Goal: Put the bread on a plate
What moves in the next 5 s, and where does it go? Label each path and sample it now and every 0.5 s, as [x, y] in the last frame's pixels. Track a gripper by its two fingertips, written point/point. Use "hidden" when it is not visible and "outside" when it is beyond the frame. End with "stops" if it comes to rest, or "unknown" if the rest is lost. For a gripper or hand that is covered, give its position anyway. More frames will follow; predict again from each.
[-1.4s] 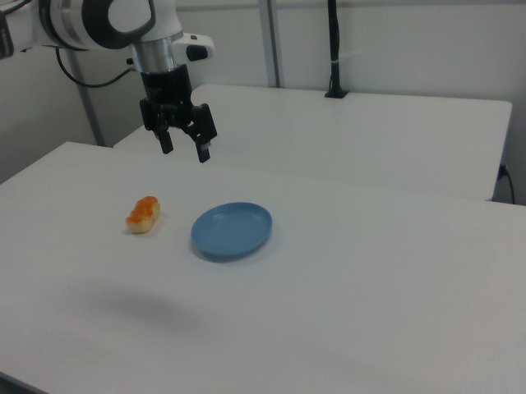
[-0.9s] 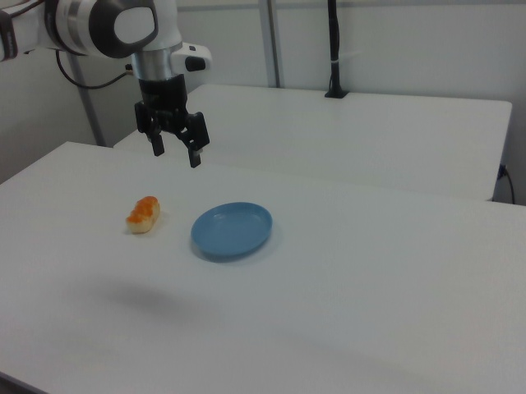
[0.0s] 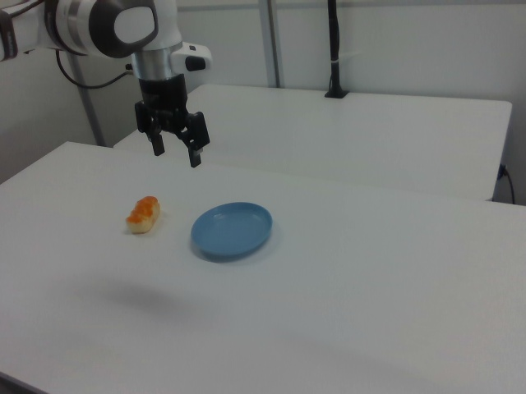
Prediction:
orange-topped bread roll: [143, 214] [143, 214] [143, 214] [143, 214] [143, 214] [143, 214] [145, 213] [162, 210] [208, 205] [229, 209] [230, 219]
gripper: [197, 165]/[164, 155] [197, 165]/[164, 155] [192, 165]/[159, 157] [161, 178]/[128, 175] [151, 207]/[120, 206] [156, 218]/[128, 216] [154, 222]/[140, 221] [165, 207]/[155, 206] [220, 201]/[207, 201] [246, 221]/[232, 220] [249, 223]/[220, 222]

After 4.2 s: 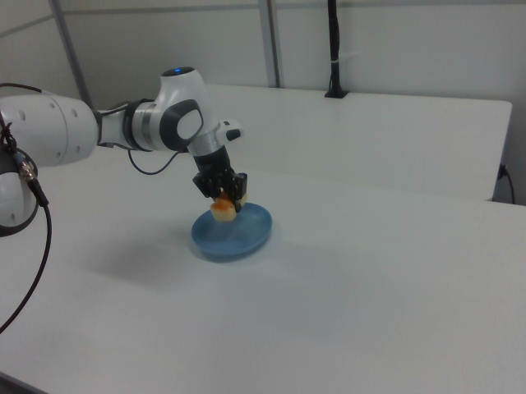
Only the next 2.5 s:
orange-topped bread roll: [228, 203] [229, 213] [230, 223] stops
gripper: [239, 211]/[226, 210] [245, 224]/[227, 223] [249, 211]/[219, 209] [212, 160]/[179, 154] [200, 150]/[165, 141] [197, 154]/[162, 145]

